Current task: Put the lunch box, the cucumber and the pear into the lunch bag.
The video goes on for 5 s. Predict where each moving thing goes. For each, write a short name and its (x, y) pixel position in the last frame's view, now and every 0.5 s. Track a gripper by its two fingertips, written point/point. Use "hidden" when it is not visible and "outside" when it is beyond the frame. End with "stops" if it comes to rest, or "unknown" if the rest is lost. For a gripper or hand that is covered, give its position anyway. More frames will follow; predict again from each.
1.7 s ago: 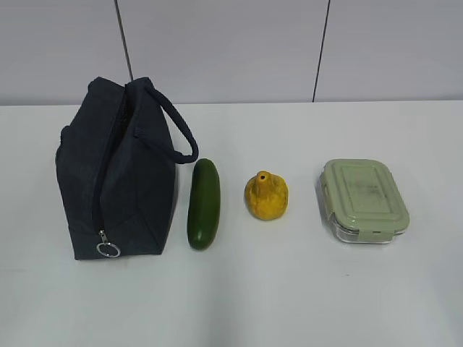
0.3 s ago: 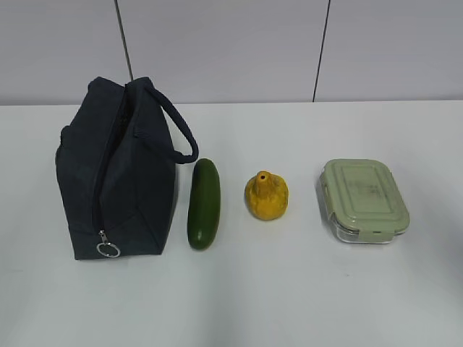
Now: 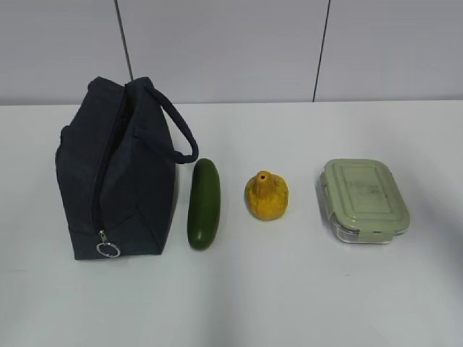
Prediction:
robot's right gripper: outside (404, 114)/(439, 116) (405, 128)/(428, 144) (408, 149)/(428, 164) (411, 178)/(429, 188) (402, 173)/(424, 185) (387, 186)/(406, 200) (382, 181)/(399, 195) (376, 185)/(392, 201) (373, 185)/(389, 200) (372, 181)/(388, 197)

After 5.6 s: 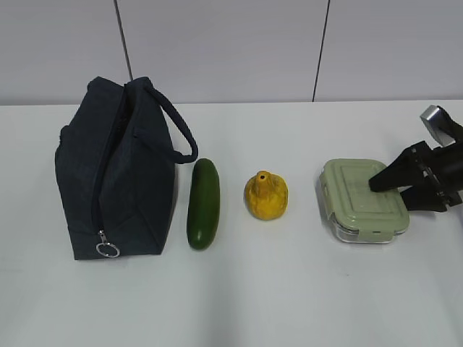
lunch box with green lid: (364, 200) (354, 202) (350, 202) (347, 202) (345, 202) stops
robot's left gripper: outside outside outside outside outside outside outside outside (0, 129)/(17, 126) (74, 155)/(89, 154) (68, 164)/(83, 164)
robot's right gripper: (374, 189)/(391, 206) (357, 190)/(374, 205) (359, 191)/(374, 205) (359, 191)/(370, 202) (359, 190)/(369, 201) (358, 188)/(368, 199) stops

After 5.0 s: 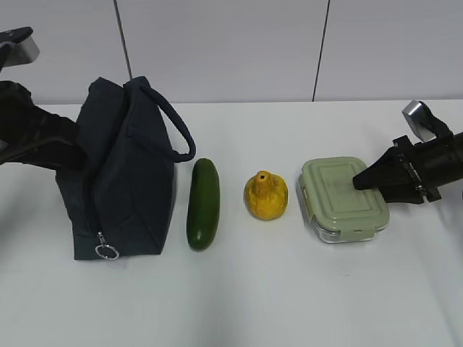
dark blue lunch bag: (119, 172) (116, 172) (116, 171) (117, 171) (116, 171) (116, 171) (117, 171) (118, 171) (116, 164) (117, 161) (119, 161)
lunch box with green lid: (344, 200) (344, 200) (344, 200) (344, 200) (344, 200) (344, 200) (344, 200) (344, 200) (346, 196) (352, 177) (345, 150)
robot's left gripper: (70, 163)/(86, 163) (59, 167)/(82, 166) (60, 165)/(72, 166) (69, 161)/(69, 161) (53, 161)/(74, 162) (47, 157)/(75, 157) (57, 163)/(76, 163) (72, 171)/(74, 171) (76, 146)/(77, 146) (81, 142)/(82, 142) (84, 140)/(85, 140)
robot's right gripper: (357, 186)/(368, 198) (357, 186)/(368, 197) (357, 186)/(368, 197) (357, 186)/(368, 197) (357, 186)/(368, 197) (357, 186)/(368, 197) (357, 186)/(368, 197) (357, 186)/(368, 197) (359, 182)/(370, 193) (364, 167)/(376, 178) (364, 136)/(376, 146)

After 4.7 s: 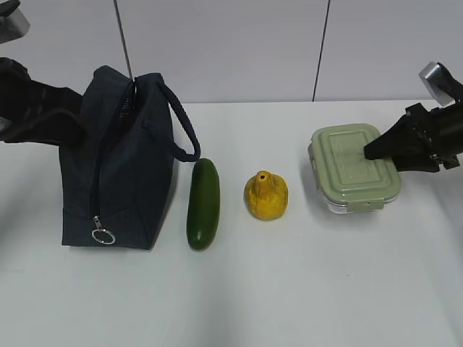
dark blue lunch bag: (119, 160) (120, 162) (139, 169) (141, 169) (142, 169) (142, 170) (142, 171) (142, 172) (143, 172) (145, 171) (142, 168)
lunch box with green lid: (354, 168) (340, 139) (311, 100) (310, 64) (267, 56) (234, 61) (215, 68) (196, 76) (203, 98) (215, 125) (210, 150)
robot's left gripper: (84, 140)/(84, 140) (85, 142)/(85, 142) (118, 149)/(119, 149) (125, 146)/(125, 146) (126, 146)/(126, 146) (126, 148)/(126, 148) (126, 149)/(126, 149) (126, 148)/(126, 148) (126, 144)/(126, 144) (130, 138)/(130, 138) (134, 133)/(135, 133)
robot's right gripper: (367, 156)/(379, 167) (354, 127)/(366, 138) (327, 86)/(338, 100) (330, 40)/(339, 59) (281, 43)/(291, 62) (246, 42)/(259, 59) (235, 51)/(250, 68) (213, 65)/(229, 81) (219, 88)/(237, 100) (227, 110)/(246, 118) (222, 142)/(241, 149)

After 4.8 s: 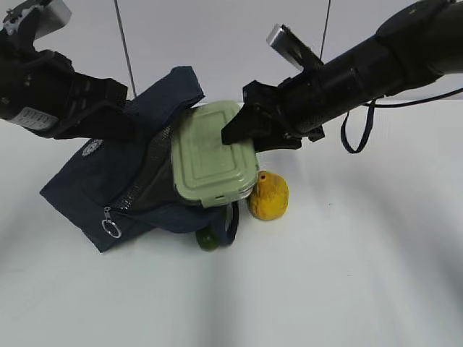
dark blue lunch bag: (140, 168) (145, 170) (150, 173) (154, 175) (161, 177) (159, 179) (148, 180) (130, 180) (114, 180) (112, 181) (110, 181)
green cucumber: (211, 205) (211, 205) (211, 205) (211, 205) (212, 205) (216, 205) (224, 203) stops
lunch box with green lid: (214, 154) (200, 141) (186, 151) (178, 157) (172, 161) (167, 171) (161, 183) (148, 184) (134, 184) (131, 183) (129, 183)
robot's left gripper: (133, 134)/(133, 134) (141, 128)/(141, 128) (151, 117)/(151, 117) (153, 118)/(153, 118) (168, 105)/(168, 105) (160, 119)/(160, 119) (139, 127)/(139, 127) (91, 125)/(92, 125) (82, 139)/(82, 139) (81, 142)/(81, 141) (81, 144)/(81, 144)
robot's right gripper: (225, 135)/(244, 143) (212, 125)/(230, 135) (180, 133)/(200, 141) (175, 150)/(196, 157) (177, 152)/(199, 158) (174, 154)/(204, 161) (205, 149)/(229, 144) (262, 147)/(280, 136) (250, 159)/(271, 145) (247, 177)/(270, 159) (249, 195)/(272, 178)

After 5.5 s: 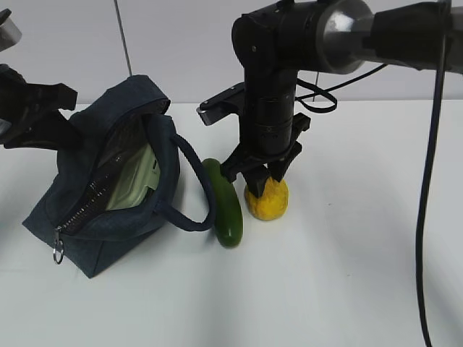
dark blue lunch bag: (109, 182) (109, 182) (109, 182) (109, 182) (108, 182) (106, 183) (104, 184) (101, 184) (103, 172) stops
yellow pear: (266, 196) (264, 183) (261, 170) (259, 157) (228, 140) (179, 139) (142, 128) (116, 110) (119, 110) (114, 148) (111, 173)
lunch box with green lid: (126, 182) (126, 182) (126, 182) (126, 182) (125, 182) (121, 183) (116, 184) (114, 184) (120, 176) (123, 179) (125, 181)
robot's left gripper: (81, 144)/(81, 144) (81, 144)/(81, 144) (81, 145)/(81, 145) (81, 145)/(81, 145) (80, 146)/(81, 146) (80, 146)/(80, 146) (76, 147)/(76, 147) (73, 147)/(73, 147) (64, 126)/(64, 126) (66, 128)/(66, 128) (66, 130)/(67, 130)
robot's right gripper: (254, 193)/(272, 180) (257, 192)/(271, 182) (253, 185)/(266, 175) (253, 155)/(266, 145) (234, 122)/(251, 114) (181, 124)/(199, 121) (158, 112)/(176, 111) (126, 88)/(146, 91) (126, 89)/(146, 91) (134, 114)/(153, 115) (139, 113)/(170, 111)

